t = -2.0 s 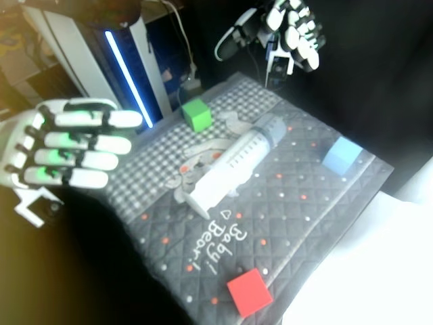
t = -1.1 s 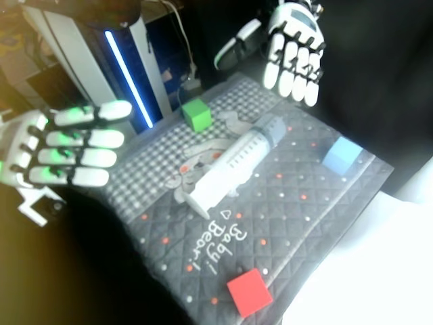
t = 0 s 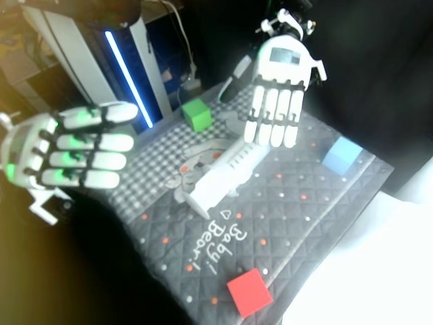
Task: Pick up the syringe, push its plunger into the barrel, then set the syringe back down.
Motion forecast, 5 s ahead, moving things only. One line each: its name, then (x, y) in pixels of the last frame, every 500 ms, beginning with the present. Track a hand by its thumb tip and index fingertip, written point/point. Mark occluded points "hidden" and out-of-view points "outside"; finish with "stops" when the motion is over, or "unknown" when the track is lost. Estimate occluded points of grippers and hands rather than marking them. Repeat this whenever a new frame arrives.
large translucent plastic syringe: (237, 165) (237, 165) (237, 165) (237, 164) (235, 164) (234, 163) (229, 162) (233, 155) (235, 149) (236, 142) (237, 137)
left robot hand: (127, 108)/(137, 111) (129, 110)/(139, 114) (130, 111)/(140, 118) (131, 110)/(141, 121) (132, 109)/(142, 120) (132, 108)/(143, 119) (131, 106)/(143, 122) (133, 106)/(146, 122) (133, 101)/(152, 130) (133, 96)/(159, 137) (134, 92)/(164, 145)
right robot hand: (221, 100)/(248, 142) (222, 110)/(247, 155) (222, 119)/(248, 168) (225, 125)/(253, 177) (230, 129)/(256, 181) (235, 133)/(258, 185) (246, 132)/(256, 175) (248, 129)/(263, 171) (250, 124)/(266, 166) (252, 118)/(269, 160) (255, 112)/(272, 154)

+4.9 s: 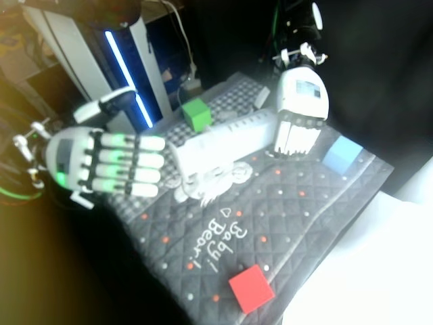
large translucent plastic syringe: (237, 137) (237, 133) (238, 131) (239, 131) (241, 133) (244, 134) (245, 136) (246, 136) (247, 136) (253, 136) (260, 132)
left robot hand: (133, 92)/(164, 144) (135, 92)/(166, 150) (135, 92)/(169, 153) (139, 95)/(173, 154) (146, 102)/(178, 156) (152, 105)/(181, 159) (154, 106)/(184, 160) (156, 102)/(190, 154) (156, 99)/(191, 150) (153, 97)/(194, 141) (139, 94)/(180, 132)
right robot hand: (254, 113)/(272, 155) (256, 110)/(273, 150) (257, 107)/(273, 147) (258, 106)/(274, 147) (259, 107)/(275, 148) (261, 108)/(279, 152) (260, 111)/(278, 154) (257, 112)/(273, 156) (253, 114)/(270, 160) (258, 112)/(274, 155) (266, 108)/(283, 151)

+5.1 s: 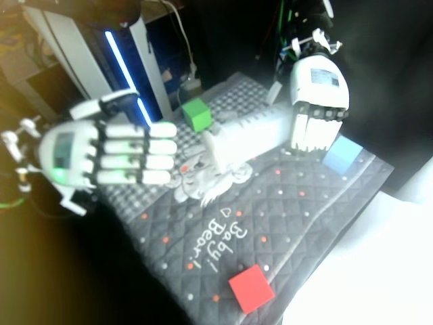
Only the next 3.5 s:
large translucent plastic syringe: (262, 131) (261, 135) (260, 139) (259, 142) (256, 144) (252, 152) (253, 153) (255, 155)
left robot hand: (136, 93)/(176, 130) (122, 77)/(150, 112) (121, 75)/(145, 107) (121, 74)/(141, 103) (120, 71)/(144, 98) (122, 73)/(145, 98) (122, 73)/(148, 95) (122, 74)/(150, 91)
right robot hand: (268, 107)/(286, 150) (267, 112)/(285, 156) (267, 115)/(283, 158) (267, 118)/(281, 159) (265, 120)/(277, 162) (258, 127)/(271, 174) (242, 107)/(269, 151) (226, 88)/(266, 129)

